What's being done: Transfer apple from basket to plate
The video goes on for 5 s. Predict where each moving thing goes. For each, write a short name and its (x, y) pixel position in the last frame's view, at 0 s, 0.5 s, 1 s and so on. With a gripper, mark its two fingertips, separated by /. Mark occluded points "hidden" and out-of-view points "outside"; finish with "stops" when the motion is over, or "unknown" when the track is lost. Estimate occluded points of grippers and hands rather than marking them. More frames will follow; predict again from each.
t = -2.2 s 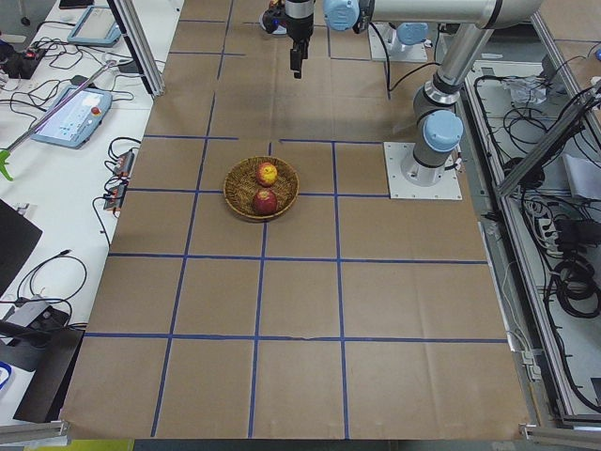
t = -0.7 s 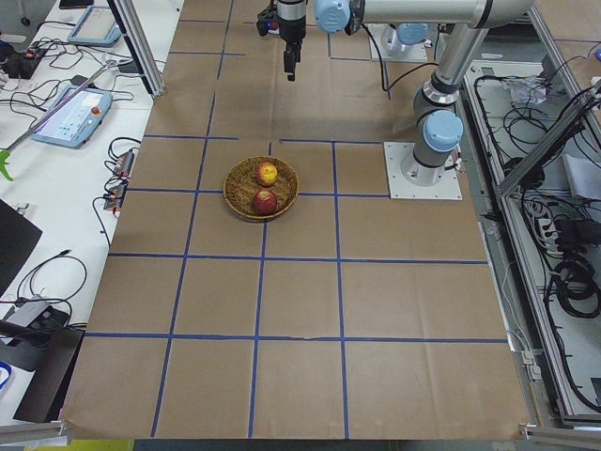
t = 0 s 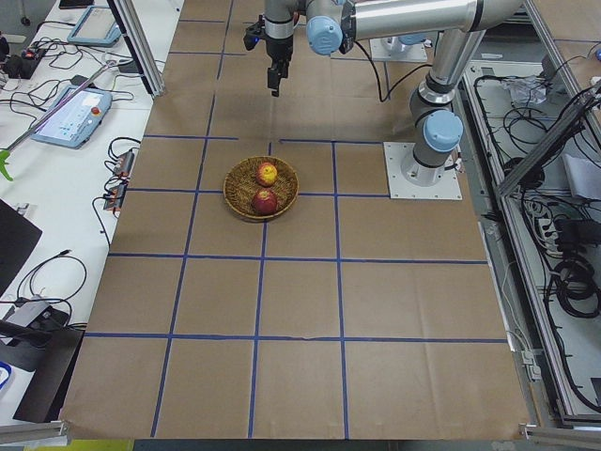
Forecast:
yellow-red apple: (267, 174) (267, 174) (267, 174) (267, 174) (267, 174) (266, 172) (265, 171) (264, 165) (262, 121) (261, 91) (263, 84)
robot's left gripper: (277, 95)/(285, 78) (267, 128)/(276, 110) (260, 157)/(270, 137) (254, 176)/(264, 156) (262, 183)/(271, 164) (260, 187)/(269, 169) (260, 182)/(266, 170) (255, 155)/(260, 145) (254, 117)/(258, 107) (258, 96)/(261, 87) (261, 91)/(264, 83)

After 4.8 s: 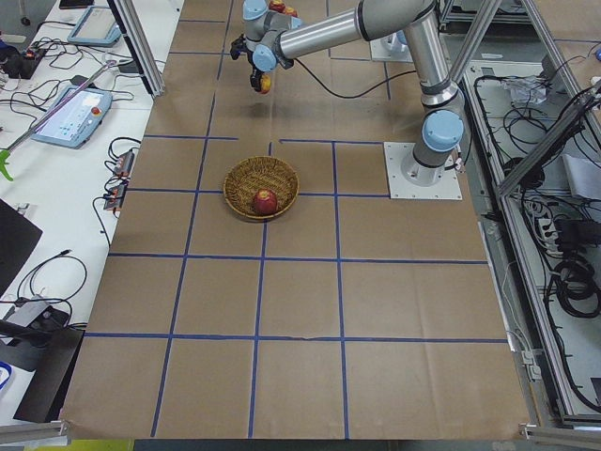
robot's left gripper: (259, 91)/(262, 82) (263, 94)/(266, 86) (264, 95)/(268, 86) (259, 82)/(264, 68) (257, 78)/(261, 63) (282, 74)/(285, 57) (297, 77)/(300, 60) stops
robot's right gripper: outside outside outside outside outside outside outside (267, 28)/(271, 15) (259, 67)/(263, 53) (262, 88)/(265, 74) (268, 94)/(270, 81)

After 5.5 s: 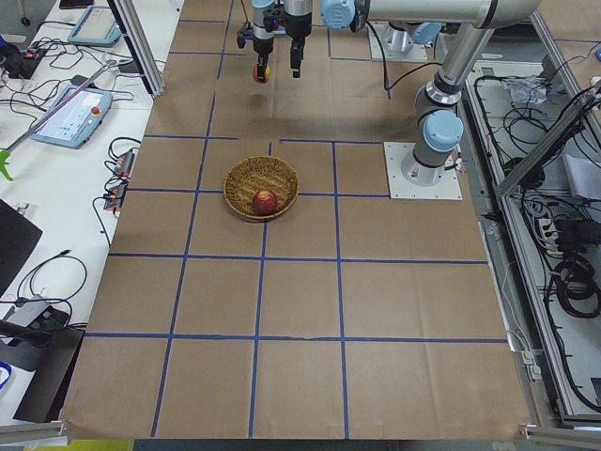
yellow-red apple: (261, 73) hidden hidden hidden hidden (278, 5) stops
robot's left gripper: (297, 78)/(300, 61) (297, 78)/(300, 61) (297, 77)/(300, 60) (298, 76)/(301, 60) (298, 76)/(301, 60) (298, 76)/(302, 60) (298, 76)/(302, 60) (299, 75)/(302, 58) (300, 75)/(303, 58) (302, 75)/(305, 58) (302, 69)/(305, 50)
robot's right gripper: (263, 84)/(265, 76) (266, 32)/(266, 24) outside outside (280, 6)/(279, 1) (278, 9)/(277, 3) (278, 9)/(277, 3) (278, 9)/(277, 3) (278, 9)/(277, 3) (278, 9)/(277, 3) (278, 0)/outside

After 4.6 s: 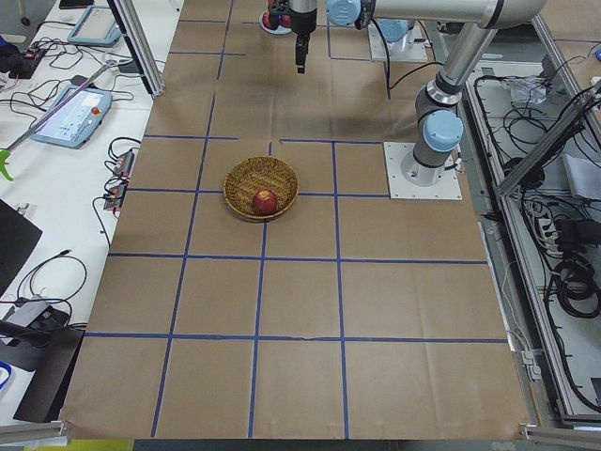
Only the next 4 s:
robot's left gripper: (302, 75)/(305, 57) (302, 69)/(305, 50) (309, 74)/(311, 54) (317, 76)/(319, 57) stops
robot's right gripper: (278, 9)/(277, 3) outside outside outside outside outside outside outside outside

